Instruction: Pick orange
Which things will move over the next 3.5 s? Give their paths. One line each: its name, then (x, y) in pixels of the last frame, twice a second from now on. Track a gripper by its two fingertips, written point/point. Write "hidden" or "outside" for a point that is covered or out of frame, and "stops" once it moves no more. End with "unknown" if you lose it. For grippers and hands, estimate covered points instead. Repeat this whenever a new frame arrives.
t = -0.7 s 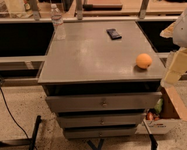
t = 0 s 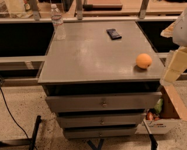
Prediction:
orange: (144, 61) (144, 61) (144, 61) (144, 61) (144, 61) (144, 60) (145, 58) (145, 56)
robot gripper: (164, 84)/(161, 35) (158, 80)/(157, 36) (153, 76)/(153, 38) (148, 73)/(150, 39) (144, 74)/(147, 41) (142, 73)/(145, 43) (143, 69)/(145, 45) (144, 65)/(145, 48)

